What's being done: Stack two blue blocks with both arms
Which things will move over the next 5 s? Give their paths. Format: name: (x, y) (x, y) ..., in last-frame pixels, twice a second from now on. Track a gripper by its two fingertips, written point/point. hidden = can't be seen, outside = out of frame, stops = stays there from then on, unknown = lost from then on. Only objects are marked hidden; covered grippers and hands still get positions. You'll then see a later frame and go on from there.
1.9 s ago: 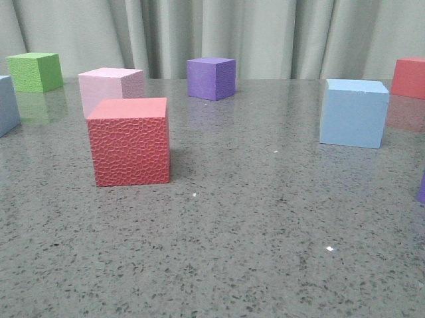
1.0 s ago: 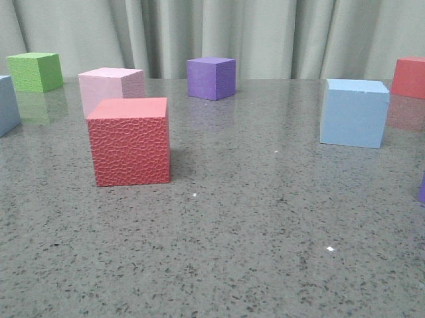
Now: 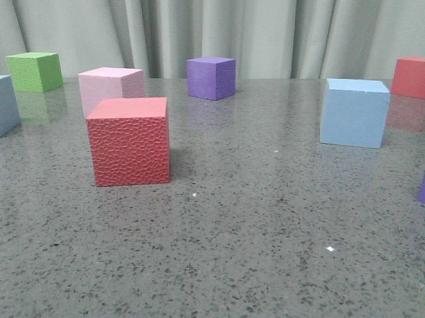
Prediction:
light blue block: (354, 113) (354, 113) (354, 113) (354, 113) (354, 113) (354, 113) (354, 113) (357, 113) (338, 88) (256, 79) (229, 86)
robot's right gripper: outside outside outside outside (353, 28)/(416, 41) (329, 69)/(388, 81) (325, 85)/(384, 97) (332, 89)/(375, 97) (322, 75)/(364, 83) (235, 43)/(272, 53) (196, 74)/(233, 82)

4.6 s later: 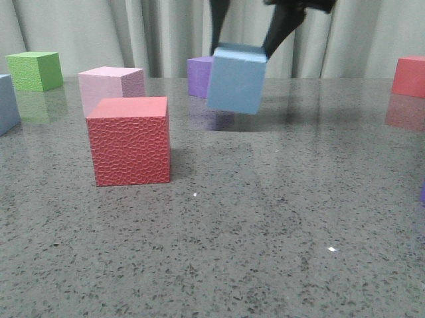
light blue block: (237, 78) (227, 88) (217, 98) (211, 103) stops
light blue block: (3, 107) (3, 107) (3, 107) (3, 107) (3, 107) (3, 107) (3, 107) (3, 107) (3, 107) (1, 105) (3, 96)
robot's right gripper: (218, 54)/(255, 64) (196, 74)/(233, 82) (190, 71)/(239, 82) outside/(260, 0) outside outside outside outside stops

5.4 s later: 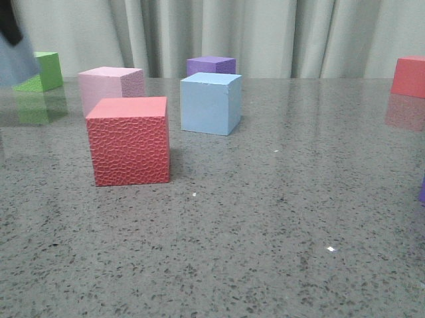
light blue block: (9, 58) (95, 33) (166, 19) (197, 26) (203, 39) (208, 47) (213, 52) stops
robot's left gripper: outside outside outside outside (188, 11)/outside (186, 13)/outside outside outside outside outside outside

